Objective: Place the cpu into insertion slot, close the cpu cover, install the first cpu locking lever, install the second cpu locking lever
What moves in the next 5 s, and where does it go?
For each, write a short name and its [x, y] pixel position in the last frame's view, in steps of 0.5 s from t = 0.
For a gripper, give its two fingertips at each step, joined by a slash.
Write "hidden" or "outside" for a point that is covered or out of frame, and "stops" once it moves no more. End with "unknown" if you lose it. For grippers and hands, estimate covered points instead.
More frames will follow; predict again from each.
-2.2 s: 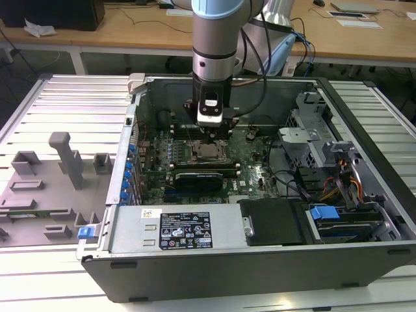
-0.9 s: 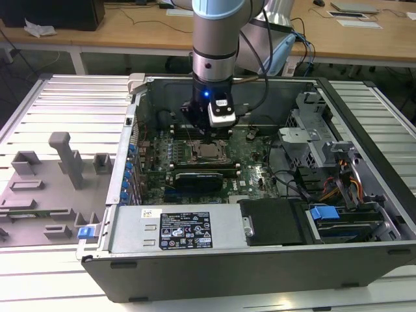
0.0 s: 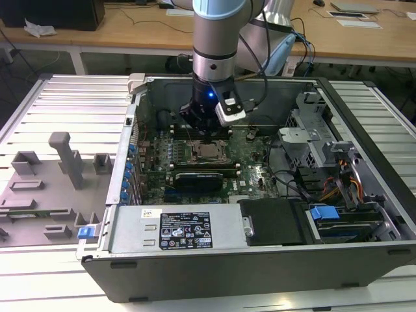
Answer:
gripper: [208, 142]/[208, 142] [208, 142]/[207, 142] [207, 144]/[206, 144] [206, 148]/[205, 148] [199, 150]/[199, 150] [197, 152]/[196, 152] [196, 152]/[196, 152] [199, 152]/[199, 152] [200, 149]/[199, 149] [205, 149]/[205, 149] [210, 149]/[209, 149]

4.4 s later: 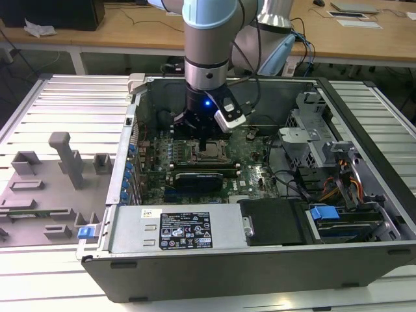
gripper: [203, 149]/[203, 149] [210, 149]/[209, 149] [210, 142]/[210, 142] [211, 138]/[211, 138] [211, 138]/[211, 138] [211, 138]/[211, 138] [210, 138]/[210, 138] [207, 138]/[206, 138] [202, 138]/[202, 138] [200, 138]/[200, 138] [196, 138]/[196, 138]

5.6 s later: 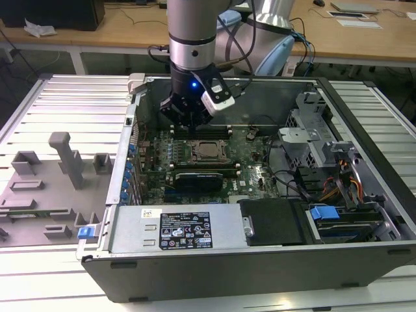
thin metal cpu locking lever: [188, 134] [188, 134] [188, 134] [188, 134] [188, 134] [195, 134] [205, 135] stops
gripper: [191, 138]/[191, 138] [186, 138]/[186, 138] [182, 135]/[182, 135] [180, 129]/[180, 129] [179, 124]/[178, 124] [183, 124]/[183, 124] [201, 124]/[200, 125] [210, 125]/[210, 125] [211, 125]/[210, 125] [210, 127]/[210, 127] [210, 130]/[210, 130]

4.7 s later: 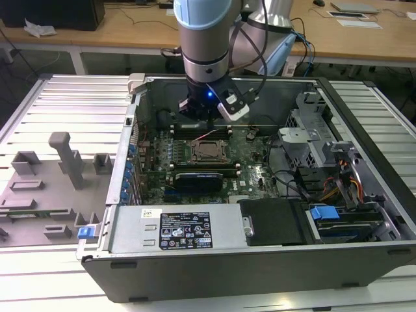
gripper: [210, 128]/[210, 128] [210, 131]/[210, 131] [210, 131]/[210, 131] [210, 131]/[210, 131] [211, 132]/[210, 132] [212, 133]/[212, 133] stops

